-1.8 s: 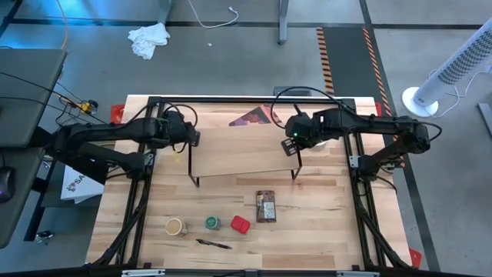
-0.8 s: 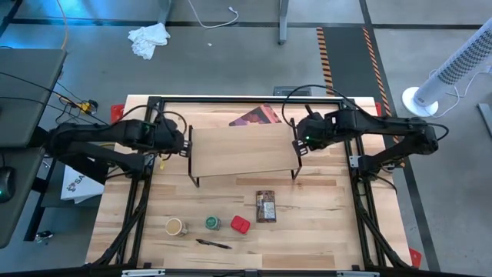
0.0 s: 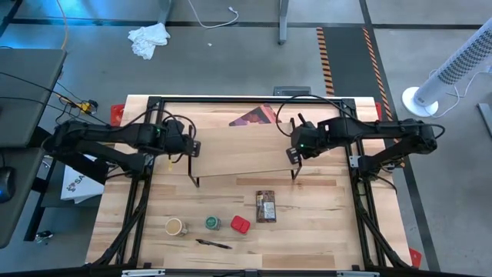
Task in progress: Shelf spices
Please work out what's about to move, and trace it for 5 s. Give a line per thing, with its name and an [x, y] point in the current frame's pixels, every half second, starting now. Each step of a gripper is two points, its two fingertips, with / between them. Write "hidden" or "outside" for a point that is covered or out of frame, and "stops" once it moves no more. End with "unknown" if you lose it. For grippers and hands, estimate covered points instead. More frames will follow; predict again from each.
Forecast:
robot's left gripper: [187, 143]/[187, 143] [191, 136]/[191, 136] [191, 137]/[191, 137] [184, 131]/[184, 131] [198, 147]/[199, 148] [189, 206]/[188, 216] [172, 211]/[168, 226] [176, 221]/[176, 236] [179, 209]/[180, 224] [181, 224]/[180, 241] [186, 223]/[185, 240]
robot's right gripper: [301, 153]/[301, 153] [300, 158]/[300, 158] [301, 156]/[301, 156] [307, 157]/[307, 157] [309, 146]/[309, 146] [292, 150]/[292, 150] [285, 158]/[285, 158] stops

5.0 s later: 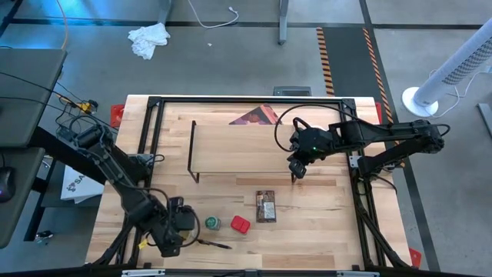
robot's left gripper: [186, 223]/[185, 240] [184, 226]/[183, 242] [184, 214]/[184, 230] [185, 206]/[186, 221] [186, 206]/[187, 221] [186, 206]/[187, 221] [185, 202]/[187, 222] [183, 204]/[185, 225] [182, 202]/[184, 223] [188, 205]/[189, 226] [188, 208]/[189, 229]

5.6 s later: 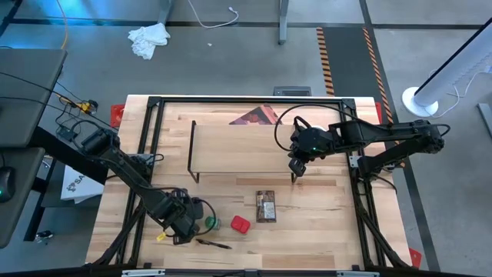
spice jar with beige lid: hidden [182, 209] [189, 185] [196, 160] [202, 135] stops
robot's left gripper: [187, 212]/[188, 227] [178, 196]/[180, 212] [198, 133]/[204, 148] [206, 129]/[214, 139] [195, 134]/[205, 143] [192, 134]/[203, 144] [193, 133]/[203, 143] [197, 132]/[207, 143] [196, 132]/[206, 143] [194, 132]/[205, 145] [193, 141]/[205, 155]

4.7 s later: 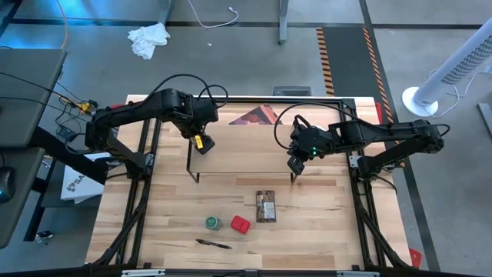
robot's left gripper: [192, 132]/[205, 146] [191, 141]/[201, 156] [179, 125]/[192, 141] [195, 159]/[193, 181] [199, 185]/[200, 210] [203, 213]/[203, 238] [205, 211]/[199, 235] [209, 214]/[207, 238] [210, 212]/[207, 234] [215, 211]/[212, 233] [215, 213]/[212, 234]

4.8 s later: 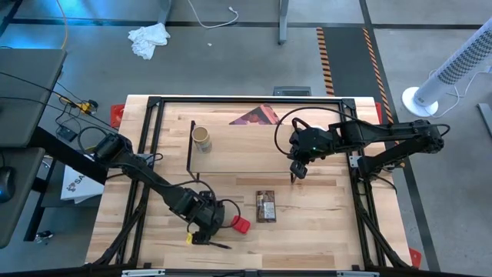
spice jar with green lid: hidden hidden [216, 206] hidden hidden hidden hidden hidden hidden hidden [218, 143]
robot's left gripper: [213, 212]/[210, 233] [215, 213]/[212, 233] [212, 214]/[212, 225] [213, 139]/[216, 150] [219, 136]/[221, 146] [219, 134]/[219, 145] [219, 134]/[219, 145] [220, 137]/[219, 148] [220, 131]/[219, 150] [226, 124]/[225, 146] [216, 162]/[216, 187]
robot's right gripper: [288, 157]/[288, 157] [288, 157]/[288, 157] [288, 157]/[288, 157] [288, 156]/[288, 156] [285, 154]/[285, 154] [285, 153]/[285, 153] [285, 152]/[285, 152] [285, 152]/[285, 152] [285, 152]/[285, 152] [285, 153]/[285, 153] [291, 175]/[291, 175]

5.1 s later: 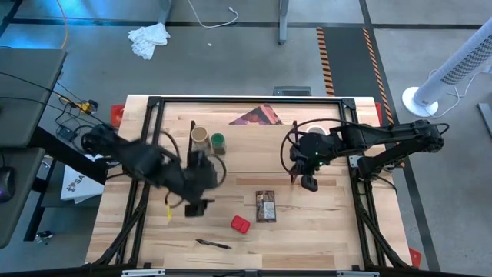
robot's left gripper: [215, 173]/[215, 198] [207, 207]/[206, 230] [235, 202]/[226, 223] [249, 208]/[239, 227] [246, 215]/[239, 235] [247, 218]/[243, 235] [254, 210]/[253, 212] [247, 205]/[244, 221] [243, 208]/[236, 225] [245, 214]/[238, 232] [245, 219]/[238, 237]
robot's right gripper: [289, 174]/[289, 174] [291, 178]/[291, 178] [301, 190]/[301, 190] [298, 200]/[298, 200] [297, 200]/[297, 200] [297, 200]/[297, 200] [297, 199]/[297, 199] [297, 197]/[297, 197] stops

